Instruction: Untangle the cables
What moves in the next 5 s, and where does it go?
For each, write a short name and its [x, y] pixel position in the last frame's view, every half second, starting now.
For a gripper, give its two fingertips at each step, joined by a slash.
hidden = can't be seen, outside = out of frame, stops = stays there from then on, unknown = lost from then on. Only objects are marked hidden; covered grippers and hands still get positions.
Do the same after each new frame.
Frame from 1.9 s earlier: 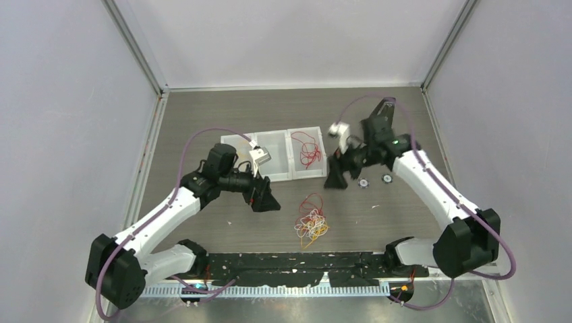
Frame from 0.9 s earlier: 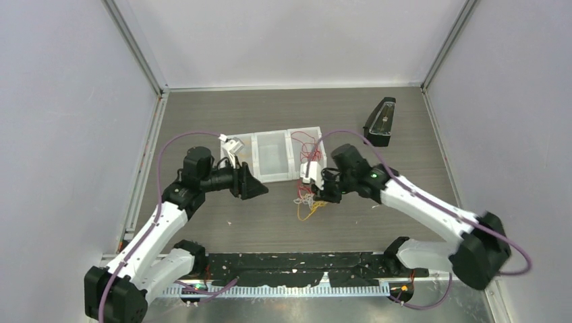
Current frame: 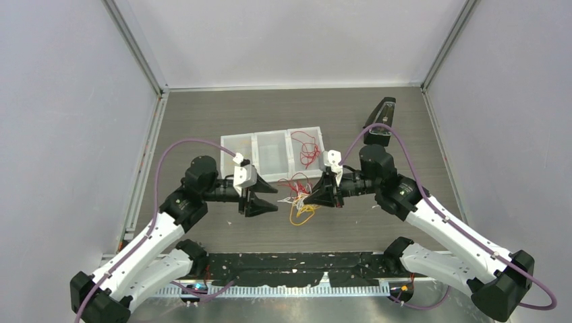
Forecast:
white cable: [297, 200] [297, 199] [298, 192] [306, 178] [355, 181] [348, 179] [329, 183] [311, 184] [306, 188] [295, 192] [277, 190]
white cable: [301, 201] [300, 200] [304, 193] [331, 179] [367, 174] [354, 179] [339, 182] [327, 179] [321, 181] [309, 184] [291, 185]
red cable: [297, 186] [296, 186] [302, 178] [331, 168] [368, 162] [352, 166] [335, 166] [321, 160] [316, 163] [307, 172] [296, 184]
yellow cable: [304, 213] [302, 211] [308, 202] [334, 187] [370, 179] [359, 188] [344, 192] [331, 187] [325, 192] [313, 197] [295, 200]
robot's left gripper: [278, 192]/[278, 207] [283, 192]/[283, 207] [282, 197]/[282, 198] [256, 177]/[256, 177] [217, 143]/[218, 143] [250, 159]/[257, 173] [299, 176]/[303, 198] [313, 174]/[315, 192] [317, 181]/[318, 191] [301, 182]/[301, 183] [288, 167]/[288, 168]
robot's right gripper: [304, 200]/[304, 198] [303, 199]/[303, 198] [307, 193]/[307, 191] [334, 178]/[335, 177] [372, 169]/[373, 168] [362, 177]/[362, 176] [341, 180]/[341, 179] [329, 174]/[329, 173] [324, 177]/[324, 176] [323, 184]/[324, 180] [331, 182]/[334, 178]

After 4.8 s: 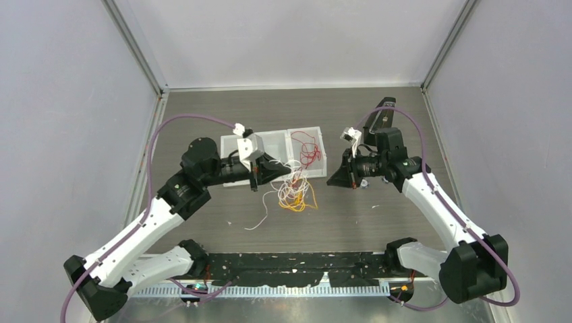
white cable: [279, 190] [273, 189] [275, 187] [270, 170] [261, 160] [263, 171] [273, 184] [276, 186] [276, 184] [304, 168] [307, 175]
white cable: [292, 186] [288, 183] [297, 182] [323, 179] [344, 191] [325, 212] [301, 224] [302, 224] [304, 226] [309, 224] [294, 225]
red cable: [297, 184] [294, 183] [299, 185] [321, 185] [338, 190] [326, 202] [311, 210] stops
yellow cable: [297, 202] [291, 196] [298, 190] [327, 181] [348, 191] [332, 216] [310, 232] stops
robot's left gripper: [291, 169]/[291, 169] [292, 167]/[292, 167] [296, 165]/[296, 165] [277, 140]/[277, 141] [252, 126]/[252, 127] [265, 141]/[265, 142] [282, 160]/[283, 160] [286, 160]/[286, 160] [285, 163]/[285, 165] [255, 163]/[264, 192] [267, 143]/[272, 180]
robot's right gripper: [328, 182]/[328, 182] [318, 185]/[321, 162] [298, 176]/[300, 171] [339, 173]/[340, 172] [372, 197]/[373, 196] [358, 187]/[364, 169] [313, 179]/[314, 159] [285, 173]/[285, 160] [285, 167]/[285, 166] [309, 136]/[309, 135] [310, 144]/[310, 143]

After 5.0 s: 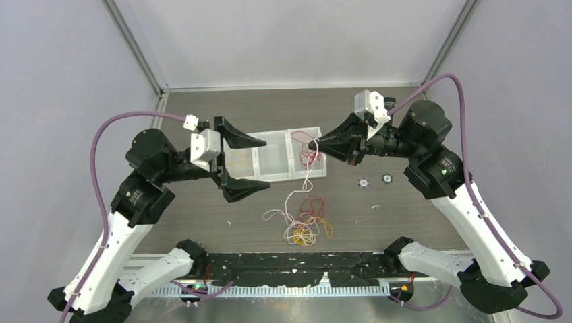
white cable: [307, 176] [303, 163] [296, 154] [278, 128] [274, 126] [277, 141] [279, 147] [278, 147] [274, 148] [270, 151] [267, 148]
robot's left gripper: [268, 143]/[273, 181] [290, 168]/[291, 197] [282, 172]/[286, 201] [250, 148]/[268, 165] [231, 152]/[253, 162] [225, 157]/[247, 161] [248, 142]/[257, 152] [257, 133]/[263, 140] [238, 120]/[250, 127] [225, 132]/[237, 135] [225, 131]/[236, 133]
robot's right gripper: [309, 144]/[309, 143] [303, 119]/[303, 118] [302, 105]/[302, 104] [284, 108]/[284, 108] [278, 116]/[278, 115] [280, 130]/[281, 130] [291, 135]/[291, 134] [300, 127]/[301, 127] [299, 132]/[299, 132] [285, 142]/[286, 142] [274, 153]/[276, 152]

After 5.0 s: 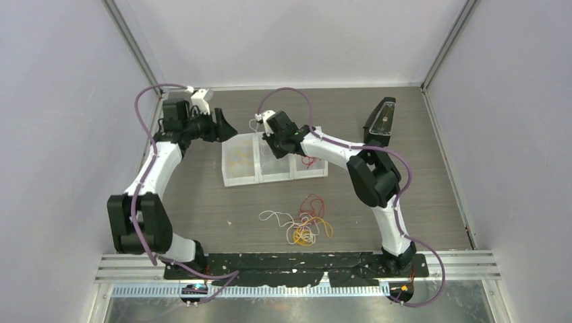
white cable: [267, 148] [269, 150] [269, 151] [269, 151] [269, 151] [269, 151] [269, 151] [269, 151] [270, 151] [272, 156] [273, 159]
robot's left gripper: [225, 130]/[236, 131] [243, 118]/[254, 119] [252, 119]/[262, 119] [260, 123]/[268, 122] [263, 123]/[265, 123] [257, 122]/[266, 123] [254, 124]/[266, 125] [262, 126]/[265, 126] [264, 126]/[264, 126] [262, 142]/[262, 142] [261, 142]/[262, 142]
robot's right gripper: [274, 153]/[276, 152] [268, 155]/[279, 147] [273, 146]/[289, 137] [289, 135]/[306, 129] [294, 144]/[305, 140] [290, 149]/[300, 145] [288, 150]/[297, 146] [284, 146]/[291, 143] [282, 144]/[283, 144] [273, 151]/[273, 151] [269, 151]/[276, 147]

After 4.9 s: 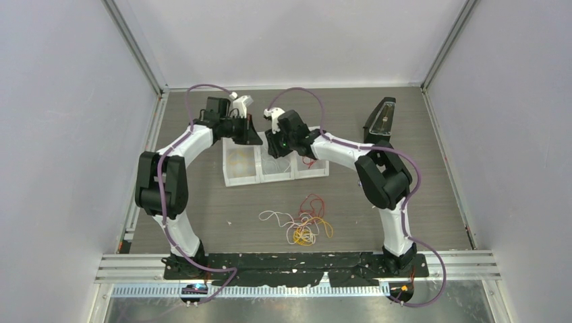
robot's left gripper: [262, 142]/[262, 142] [262, 142]/[262, 143] [279, 146]/[279, 146] [274, 150]/[283, 154] [268, 134]/[276, 146] [273, 161]/[271, 176] [277, 169]/[275, 175] [276, 169]/[275, 170] [273, 158]/[273, 159] [275, 146]/[270, 162] [278, 179]/[278, 204]
robot's right gripper: [270, 152]/[275, 149] [272, 141]/[285, 133] [314, 127]/[334, 122] [324, 143]/[344, 135] [329, 154]/[347, 142] [330, 159]/[347, 147] [330, 160]/[348, 150] [332, 160]/[349, 150] [332, 160]/[349, 150] [332, 160]/[349, 150] [327, 199]/[338, 189]

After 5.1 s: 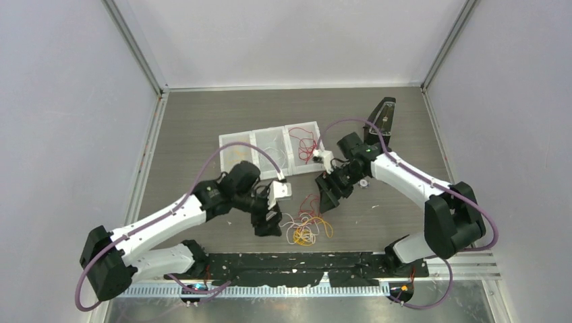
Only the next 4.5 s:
white cable: [291, 225] [293, 226] [298, 229] [271, 203] [260, 196] [270, 210] [281, 197] [270, 191] [256, 168] [259, 183]
red cable: [311, 210] [311, 211] [309, 214] [310, 196] [298, 198] [281, 215] [285, 211] [279, 213] [270, 196] [263, 207]
yellow cable: [309, 233] [309, 233] [307, 235] [278, 205] [267, 198] [278, 215] [291, 212] [293, 214] [293, 208] [292, 209]
robot's left gripper: [280, 211]/[282, 232] [281, 209]/[284, 231] [283, 210]/[277, 227] [259, 184]/[259, 185] [254, 156]/[254, 157] [279, 174]/[279, 174] [290, 169]/[290, 170] [265, 117]/[266, 118] [220, 49]/[221, 50] [255, 99]/[256, 100]
robot's right gripper: [321, 211]/[330, 201] [310, 222]/[317, 217] [312, 219]/[313, 219] [330, 201]/[331, 200] [333, 196]/[344, 182] [312, 184]/[318, 156] [276, 191]/[278, 181] [292, 207]/[292, 206] [299, 206]/[299, 206] [296, 198]/[298, 172]

